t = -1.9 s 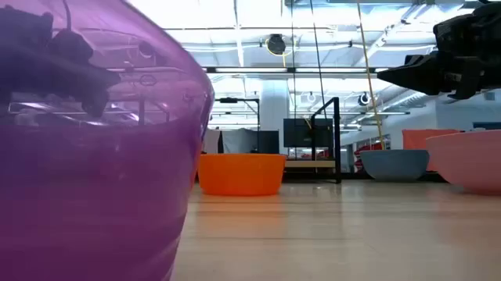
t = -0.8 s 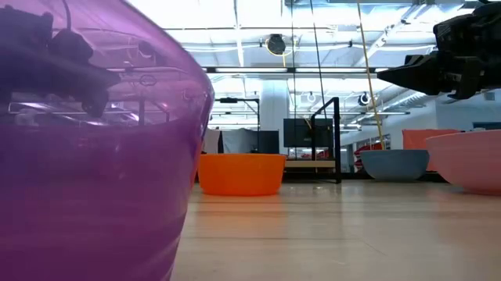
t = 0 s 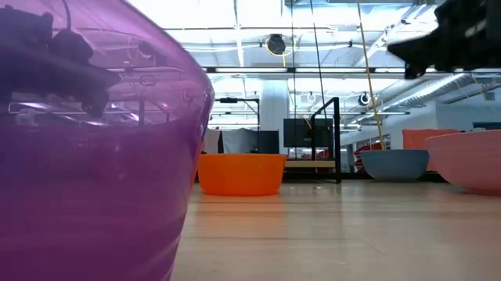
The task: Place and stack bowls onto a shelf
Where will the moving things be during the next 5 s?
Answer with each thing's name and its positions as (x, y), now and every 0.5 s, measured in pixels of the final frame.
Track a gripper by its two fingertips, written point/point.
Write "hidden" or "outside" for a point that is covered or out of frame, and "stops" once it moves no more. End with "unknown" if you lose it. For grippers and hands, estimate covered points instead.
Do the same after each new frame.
pink bowl: (487, 162) (487, 162) (487, 162) (487, 162) (487, 162) (487, 162) (487, 162) (487, 162) (468, 150) (419, 122) (371, 94)
robot's right gripper: (390, 39)/(389, 40) outside outside outside (418, 53)/(412, 57) (430, 109)/(421, 112) (438, 124)/(429, 127) (449, 131)/(440, 135) (460, 147)/(450, 151) (433, 153)/(432, 153) (357, 99)/(357, 99)

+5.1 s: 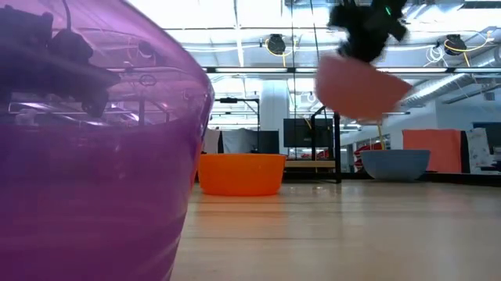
pink bowl: (362, 88) (311, 79) (274, 81) (286, 126) (293, 138) (292, 140) stops
robot's left gripper: (119, 81)/(117, 79) (119, 81)/(117, 78) (119, 81)/(117, 78) (119, 81)/(117, 78) (119, 81)/(117, 78) (119, 81)/(117, 78) (119, 81)/(117, 78) (119, 81)/(117, 78) (119, 81)/(117, 78) (126, 78)/(124, 76) (111, 88)/(111, 85)
robot's right gripper: (337, 75)/(337, 75) (289, 38)/(289, 38) (277, 81)/(277, 81) (286, 125)/(286, 125) (292, 134)/(292, 134) (292, 134)/(292, 134) (293, 134)/(294, 134) (294, 129)/(295, 129) (280, 90)/(280, 90) (297, 33)/(295, 35) (318, 18)/(315, 20)

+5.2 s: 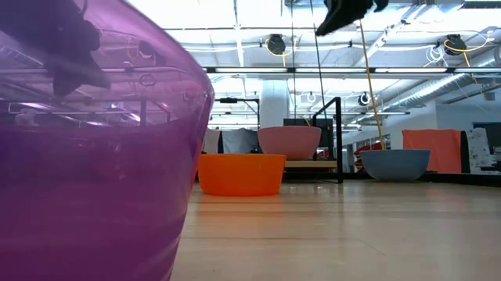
robot's left gripper: (111, 88)/(112, 86) (125, 73)/(126, 71) (139, 57)/(139, 56) (149, 52)/(150, 46) (159, 9)/(157, 0) outside outside (81, 35)/(86, 29) (54, 49)/(61, 47) (8, 86)/(18, 86) (4, 124)/(14, 124)
robot's right gripper: (322, 32)/(318, 34) (325, 48)/(321, 49) (322, 46)/(319, 47) (322, 46)/(318, 46) (326, 27)/(323, 27) (346, 5)/(342, 6) (353, 3)/(349, 5) (354, 2)/(350, 3) outside/(352, 1) outside outside

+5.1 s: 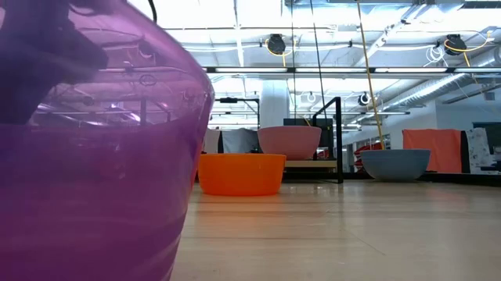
green bowl: hidden hidden hidden (99, 84) (147, 61) (208, 54) (247, 68) (268, 85) (275, 103) (276, 103) (289, 123)
robot's left gripper: (6, 129)/(15, 128) outside outside (83, 106)/(83, 106) (186, 30)/(186, 30) (226, 44)/(226, 44) (261, 49)/(261, 49) (279, 76)/(280, 76) (284, 94)/(284, 94) (285, 93)/(286, 93) (287, 93)/(289, 92)
robot's right gripper: outside outside outside outside outside outside (343, 5)/(341, 8) (344, 11)/(342, 12) stops

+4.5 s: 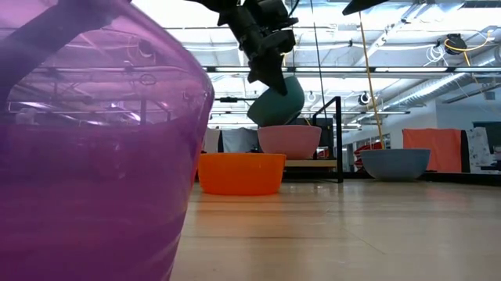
green bowl: (276, 103) (289, 123) (293, 133) stops
blue-grey bowl: (395, 165) (395, 165) (395, 165) (395, 165) (395, 165) (395, 165) (395, 165) (395, 165) (395, 165) (393, 133) (372, 101)
robot's left gripper: (285, 93)/(286, 93) (287, 93)/(289, 92) (285, 90)/(288, 88) (235, 56)/(236, 54) (196, 4)/outside outside stops
robot's right gripper: (346, 13)/(344, 14) (346, 13)/(344, 14) (347, 13)/(345, 14) (380, 39)/(379, 41) (383, 70)/(384, 71) (383, 98)/(385, 101) (395, 140)/(395, 142) (392, 153)/(392, 154) (386, 160)/(387, 161) (383, 148)/(384, 148) (367, 83)/(367, 83)

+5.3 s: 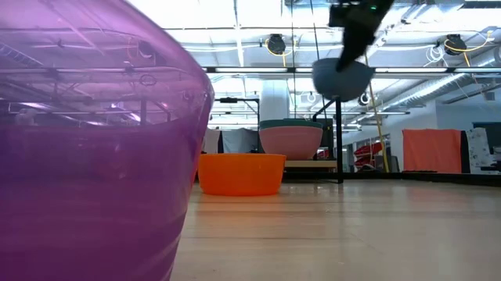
blue-grey bowl: (342, 80) (298, 104) (293, 116) stops
robot's left gripper: outside outside outside outside (168, 24)/(171, 22) (114, 58)/(119, 58) (88, 105)/(95, 106) (90, 137)/(97, 137) (99, 137)/(106, 136) (99, 152)/(106, 152) (108, 150)/(115, 149)
robot's right gripper: (337, 70)/(337, 70) (302, 95)/(302, 95) (292, 106)/(292, 106) (292, 101)/(289, 103) (294, 42)/(292, 45) (303, 26)/(302, 29) (303, 26)/(301, 29) (304, 26)/(302, 29) (305, 27)/(302, 30) stops

